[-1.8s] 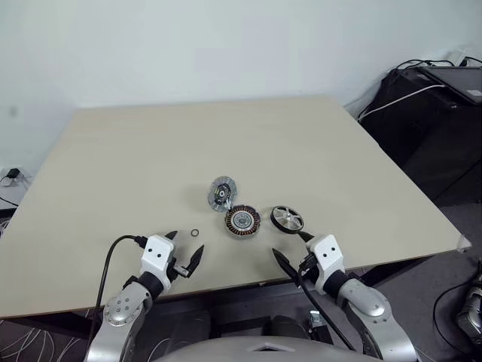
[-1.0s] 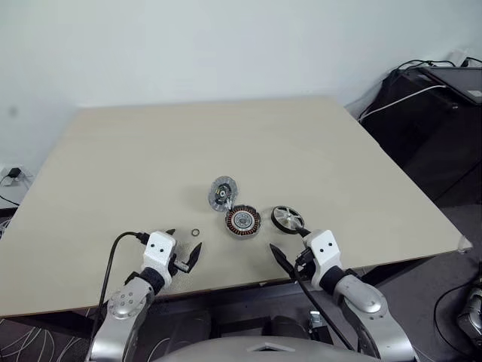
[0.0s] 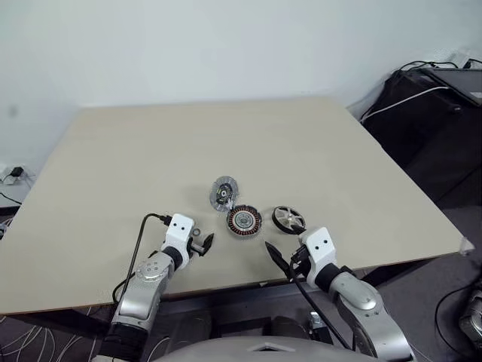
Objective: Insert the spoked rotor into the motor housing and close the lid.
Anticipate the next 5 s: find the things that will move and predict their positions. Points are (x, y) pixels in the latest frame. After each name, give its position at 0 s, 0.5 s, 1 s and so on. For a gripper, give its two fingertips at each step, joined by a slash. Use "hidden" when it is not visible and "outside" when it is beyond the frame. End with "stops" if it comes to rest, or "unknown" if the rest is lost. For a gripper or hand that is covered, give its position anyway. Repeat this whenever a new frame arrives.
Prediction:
small metal ring: (197, 232) (201, 232) (207, 229) (231, 218) (240, 218) (243, 220) (242, 220) stops
left gripper: (188, 225)/(214, 233) (196, 230)/(209, 231) (203, 227)/(212, 229) (228, 214)/(234, 220) (239, 213)/(244, 218) (244, 213)/(252, 221) (242, 199)/(260, 213) (213, 217)/(215, 219) (209, 225)/(211, 227) (205, 234)/(207, 236) (207, 234)/(210, 235)
right gripper: (264, 241)/(291, 225) (265, 241)/(291, 225) (266, 242)/(292, 226) (266, 243)/(292, 228) (267, 244)/(293, 229) (267, 244)/(294, 230) (267, 242)/(293, 228) (264, 218)/(267, 216) (255, 220)/(257, 218) (245, 222)/(247, 219) (240, 221)/(243, 218)

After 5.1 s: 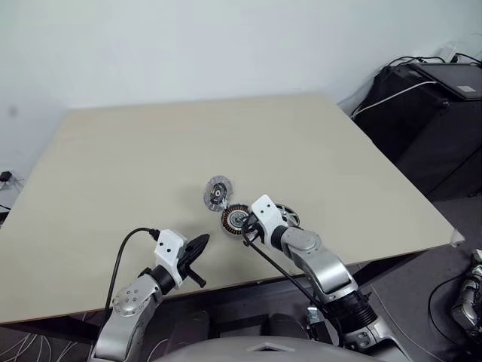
right gripper: (240, 220)/(242, 218) (235, 216)/(237, 214) (235, 217)/(237, 214) (239, 220)/(242, 217) (235, 217)/(237, 214) (239, 220)/(241, 218) (257, 208)/(260, 204) (281, 210)/(282, 204) (288, 214)/(286, 205) (282, 222)/(280, 213) (285, 224)/(281, 210)

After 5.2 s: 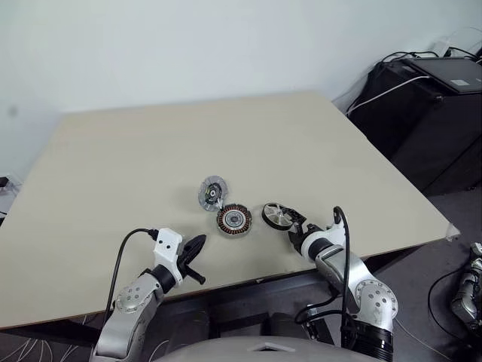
spoked rotor: (278, 216) (278, 216) (275, 214) (245, 204) (236, 209) (234, 213) (234, 216) stops
right gripper: (285, 225)/(282, 209) (283, 225)/(279, 208) (282, 224)/(282, 218) (255, 213)/(254, 207) (243, 218)/(242, 212) (242, 221)/(242, 215) (247, 220)/(245, 211) (254, 212)/(257, 204) (251, 208)/(262, 206) (242, 214)/(248, 211) (236, 216)/(240, 213)

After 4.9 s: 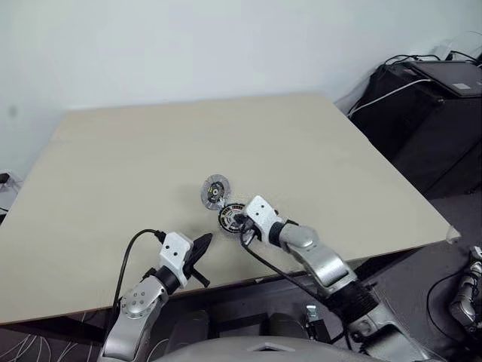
spoked rotor: (235, 218) (234, 218) (235, 217) (235, 217) (244, 221) (249, 224) (241, 219) (240, 220) (240, 221) (240, 221) (243, 218)
motor housing with copper coils: (234, 220) (234, 220) (235, 220) (235, 219) (244, 223) (249, 226) (241, 222) stops
round grey motor lid: (215, 192) (214, 192) (214, 192) (215, 192) (241, 192) (261, 194) (264, 194) (263, 195) (264, 197) (264, 197) (273, 202)
right gripper: (234, 218)/(237, 216) (239, 217)/(241, 215) (241, 219)/(243, 216) (245, 221)/(246, 217) (246, 226)/(248, 222) (246, 234)/(248, 230) (229, 215)/(232, 212) (236, 221)/(238, 218) (247, 230)/(249, 227) stops

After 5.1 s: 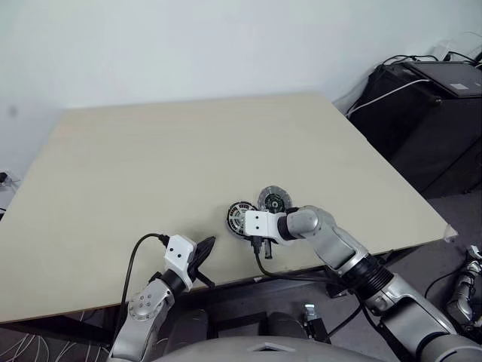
spoked rotor: (244, 218) (243, 221) (239, 224) (236, 225) (236, 225) (236, 225) (236, 225) (235, 225) hidden hidden hidden
motor housing with copper coils: (244, 221) (242, 224) (238, 227) stops
round grey motor lid: (275, 203) (278, 213) (274, 216) (269, 215) (268, 216) (266, 215) (261, 215) (245, 215) (236, 222) stops
right gripper: (247, 227)/(249, 223) (240, 234)/(242, 230) (231, 232)/(233, 228) (223, 207)/(226, 202) (254, 193)/(258, 189) (291, 213)/(294, 210) (267, 218)/(270, 214) (245, 217)/(247, 214) (234, 226)/(236, 223) (230, 229)/(235, 222) (223, 225)/(242, 205)

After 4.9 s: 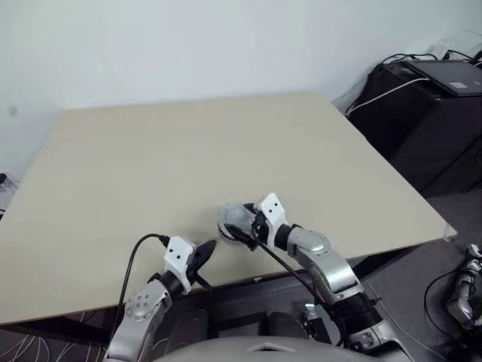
left gripper: (215, 239)/(217, 241) (214, 240)/(216, 242) (213, 240)/(215, 241) (213, 240)/(215, 241) (213, 240)/(215, 241) (213, 240)/(215, 241) (204, 223)/(206, 225) (212, 215)/(214, 217) (220, 214)/(221, 217) (226, 216)/(227, 219) (228, 216)/(228, 219)
right gripper: (224, 224)/(243, 204) (224, 224)/(241, 206) (224, 224)/(240, 207) (224, 226)/(240, 209) (224, 227)/(239, 209) (227, 229)/(240, 210) (226, 229)/(240, 210) (225, 229)/(239, 210) (225, 229)/(239, 210) (229, 228)/(244, 209) (240, 224)/(258, 206)

